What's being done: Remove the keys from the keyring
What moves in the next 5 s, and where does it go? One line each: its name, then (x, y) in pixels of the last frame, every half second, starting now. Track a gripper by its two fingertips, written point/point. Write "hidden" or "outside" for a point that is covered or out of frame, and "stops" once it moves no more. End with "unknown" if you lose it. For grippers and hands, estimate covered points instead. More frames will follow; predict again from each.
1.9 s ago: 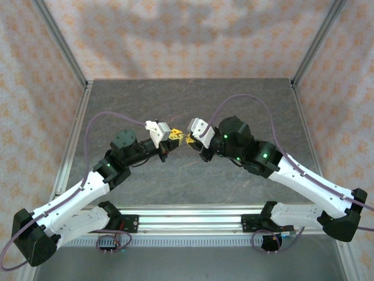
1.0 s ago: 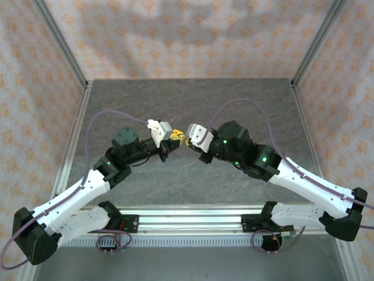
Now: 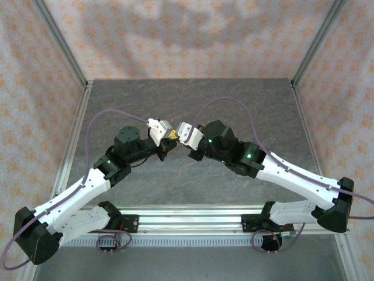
robot's right gripper: (181, 138)/(181, 138) (185, 133)/(185, 133) (187, 138)/(187, 138) (187, 140)/(187, 140) (186, 142)/(186, 142) (185, 144)/(185, 144) (184, 146)/(184, 146) (183, 147)/(183, 147) stops

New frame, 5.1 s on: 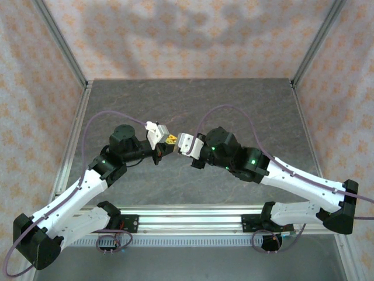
metal keyring: hidden (179, 140) (179, 138) (179, 135) (180, 128) (182, 120) (183, 120) (183, 126) (184, 125) stops
key with red head: (173, 140) (173, 140) (173, 138) (173, 135) (175, 128) (177, 120) hidden hidden hidden hidden hidden
robot's left gripper: (179, 140)/(179, 141) (179, 141)/(179, 141) (178, 138)/(178, 138) (177, 136)/(177, 137) (177, 136)/(177, 136) (178, 129)/(178, 129) (181, 124)/(181, 124) (181, 131)/(181, 131) (184, 131)/(184, 132) (183, 127)/(183, 127) (184, 127)/(184, 127)
robot's right gripper: (180, 148)/(180, 148) (178, 147)/(178, 146) (178, 142)/(178, 142) (179, 140)/(179, 140) (174, 147)/(179, 138) (191, 134)/(209, 123) (187, 131)/(195, 128) (189, 127)/(195, 122) (184, 130)/(188, 124) (186, 128)/(188, 124) (184, 128)/(185, 125)

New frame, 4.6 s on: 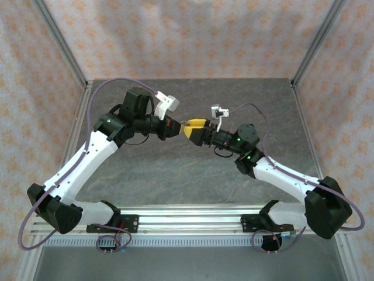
metal keyring: (184, 123) (184, 123) (183, 126) (182, 132) (180, 130) (179, 126) (180, 130) (182, 138) (183, 139) (177, 128) (172, 122)
key with red head: hidden hidden (177, 127) (174, 133) (173, 132) (173, 129) (174, 132) (175, 137) (176, 138) (173, 131) (172, 130)
robot's left gripper: (183, 127)/(183, 128) (183, 126)/(183, 126) (182, 128)/(182, 129) (177, 136)/(178, 136) (177, 134)/(178, 135) (178, 132)/(178, 132) (178, 133)/(178, 133) (180, 137)/(180, 137) (181, 140)/(181, 140) (170, 133)/(175, 141) (163, 124)/(172, 136)
robot's right gripper: (185, 129)/(188, 123) (185, 126)/(186, 125) (187, 127)/(187, 127) (186, 135)/(186, 135) (183, 133)/(183, 133) (180, 129)/(180, 128) (183, 131)/(183, 131) (184, 141)/(184, 141) (185, 143)/(185, 143) (179, 127)/(179, 127) (174, 125)/(174, 125)

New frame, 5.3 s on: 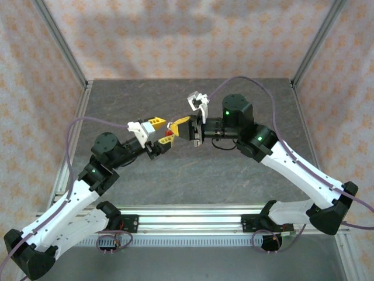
key with red head: (169, 132) (168, 132) (167, 130) (168, 128) (168, 127) (166, 125) (166, 123) stops
robot's left gripper: (166, 121)/(174, 134) (167, 118)/(176, 130) (165, 117)/(174, 128) (167, 119)/(174, 129) (168, 119)/(174, 128) (168, 118)/(173, 125) (170, 119)/(172, 122) (170, 116)/(174, 123) stops
robot's right gripper: (172, 127)/(172, 127) (169, 128)/(169, 128) (170, 125)/(170, 125) (170, 123)/(170, 123) (170, 122)/(170, 122) (170, 122)/(170, 122) (171, 121)/(171, 121) (172, 119)/(172, 119) stops

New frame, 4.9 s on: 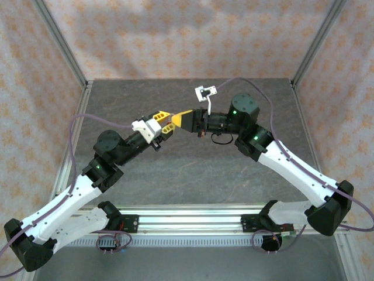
metal keyring: (172, 118) (172, 117) (172, 117) (177, 121) (185, 128) (186, 132) (183, 135) (182, 135) (182, 135) (183, 138) (184, 138)
key with red head: (168, 123) (167, 122) (168, 120) (171, 124) (177, 130) (178, 132) (177, 133) stops
robot's left gripper: (170, 114)/(175, 121) (169, 113)/(174, 120) (170, 116)/(171, 117) (171, 118)/(172, 118) (180, 127)/(180, 128) (182, 130)/(182, 130) (183, 132)/(183, 133) (178, 129)/(178, 129) (176, 130)/(177, 130) (179, 133)/(180, 134) (182, 135)/(182, 135)
robot's right gripper: (173, 119)/(173, 119) (173, 119)/(173, 119) (173, 119)/(173, 119) (177, 120)/(177, 120) (187, 130)/(187, 130) (188, 136)/(188, 136) (187, 139)/(187, 139) (179, 134)/(179, 134) (183, 134)/(183, 134) (185, 140)/(185, 140) (186, 142)/(186, 142)

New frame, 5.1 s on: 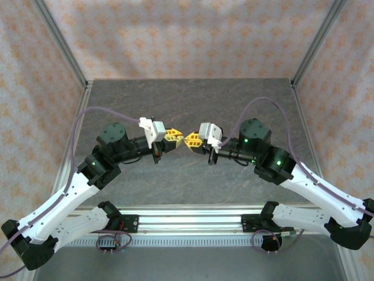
metal keyring: (184, 138) (181, 137) (180, 137) (179, 134) (177, 129) (174, 125) (172, 123) (169, 122) (167, 121) (166, 119) (176, 109)
key with red head: (176, 136) (174, 134) (173, 134) (173, 131) (170, 127) (168, 124) (166, 122) (164, 123) (163, 122) (164, 123) (175, 115)
robot's left gripper: (182, 134)/(182, 134) (179, 133)/(179, 133) (180, 133)/(180, 134) (180, 131)/(180, 131) (178, 129)/(178, 129) (176, 125)/(176, 126) (174, 125)/(174, 125) (172, 124)/(172, 124) (166, 120)/(171, 125) (161, 120)/(171, 128) (152, 119)/(165, 128)
robot's right gripper: (185, 142)/(185, 142) (180, 141)/(180, 141) (182, 142)/(182, 141) (180, 139)/(180, 139) (176, 135)/(176, 135) (171, 130)/(171, 130) (168, 129)/(168, 129) (164, 128)/(164, 128) (166, 125)/(166, 125) (166, 122)/(166, 122) (179, 109)/(179, 109)

